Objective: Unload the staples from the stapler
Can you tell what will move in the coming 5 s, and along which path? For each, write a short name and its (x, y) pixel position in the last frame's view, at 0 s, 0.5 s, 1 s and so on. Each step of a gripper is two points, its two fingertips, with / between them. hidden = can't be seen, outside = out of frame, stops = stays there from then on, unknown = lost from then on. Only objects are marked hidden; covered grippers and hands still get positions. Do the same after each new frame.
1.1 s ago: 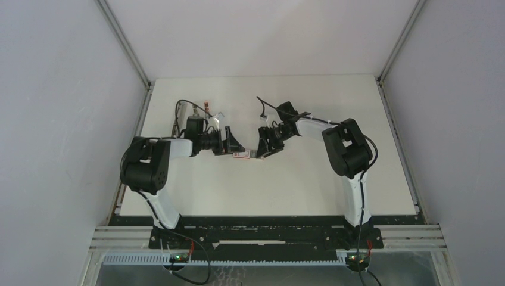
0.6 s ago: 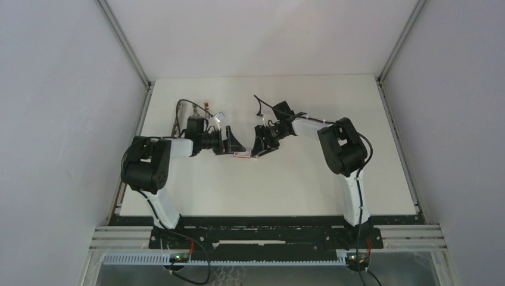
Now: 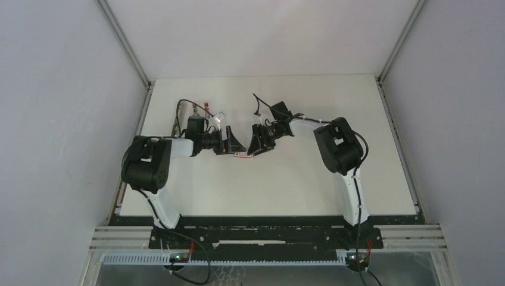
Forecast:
red and white staple box: (243, 154) (244, 155) (245, 154) (246, 153) (246, 153) (246, 153) (245, 152) (245, 148) (250, 142) (271, 129) (287, 122)
robot's left gripper: (236, 152)/(246, 150) (237, 152)/(246, 150) (238, 152)/(247, 150) (239, 153)/(248, 151) (218, 145)/(229, 144) (186, 143)/(199, 146) (179, 144)/(194, 150) stops
robot's right gripper: (248, 154)/(253, 155) (247, 154)/(252, 154) (249, 152)/(255, 153) (272, 142)/(279, 138) (262, 157)/(264, 144) (252, 158)/(253, 145) (249, 159)/(250, 147) (247, 153)/(250, 144) (252, 148)/(257, 141) (279, 130)/(287, 126) (278, 130)/(289, 127)

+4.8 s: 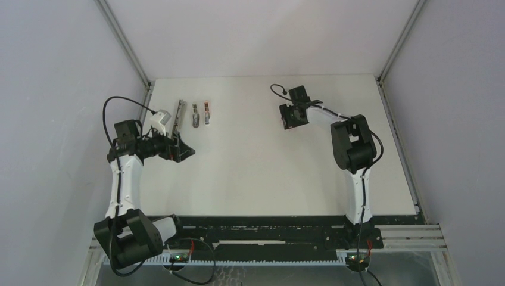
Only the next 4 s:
robot's left gripper: (180, 145)/(194, 151) (180, 145)/(194, 151) (179, 144)/(194, 150) (179, 144)/(194, 150) (180, 146)/(195, 151) (180, 145)/(194, 151) (167, 140)/(187, 147) (165, 144)/(187, 148) (170, 146)/(193, 152)
robot's right gripper: (285, 127)/(295, 125) (276, 131)/(288, 127) (279, 123)/(293, 121) (272, 120)/(287, 118) (270, 120)/(285, 118) (271, 122)/(286, 119) (299, 119)/(320, 110) (328, 136)/(354, 129) (335, 144)/(363, 138)

